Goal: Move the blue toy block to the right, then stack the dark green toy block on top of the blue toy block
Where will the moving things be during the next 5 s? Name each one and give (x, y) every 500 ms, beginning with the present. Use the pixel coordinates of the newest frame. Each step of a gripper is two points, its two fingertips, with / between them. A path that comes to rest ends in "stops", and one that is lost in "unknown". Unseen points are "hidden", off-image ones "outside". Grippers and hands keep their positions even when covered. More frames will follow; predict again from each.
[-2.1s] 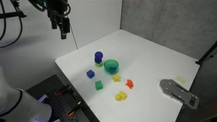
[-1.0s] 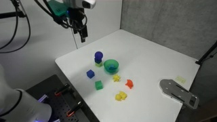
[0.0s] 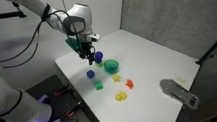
blue toy block: (91, 74) (91, 74) (91, 74) (91, 74) (91, 74) (91, 74) (91, 72) (97, 71) (105, 76) (111, 82) (113, 84)
gripper: (90, 65)/(85, 59) (90, 66)/(84, 60) (92, 69)/(86, 64) (92, 72)/(86, 67) (94, 74)/(88, 70) (94, 75)/(90, 71) (95, 72)/(91, 70) (100, 71)/(97, 68) (108, 78)/(106, 73) (115, 85)/(113, 80) (117, 87)/(113, 79)

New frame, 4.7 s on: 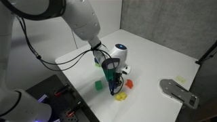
dark green toy block: (99, 85) (99, 85) (99, 85) (99, 85) (99, 84) (99, 83) (101, 80) (106, 76) (112, 75) (115, 76) (116, 78)
gripper: (116, 87)/(114, 82) (115, 86)/(111, 78) (106, 84)/(102, 77) (100, 86)/(97, 78) (100, 87)/(96, 79) (99, 86)/(97, 82) (101, 82)/(99, 77) (107, 78)/(105, 74) (114, 76)/(110, 73) (120, 76)/(114, 74) (119, 78)/(113, 77)

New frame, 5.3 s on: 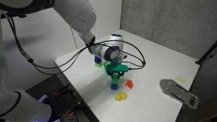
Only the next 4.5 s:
gripper: (119, 79)/(113, 79) (118, 79)/(112, 79) (119, 79)/(113, 78) (118, 81)/(112, 79) (118, 82)/(112, 80) (121, 80)/(111, 77) (120, 77)/(111, 71) (110, 72)/(104, 65) (99, 62)/(94, 56) (95, 53)/(89, 46)

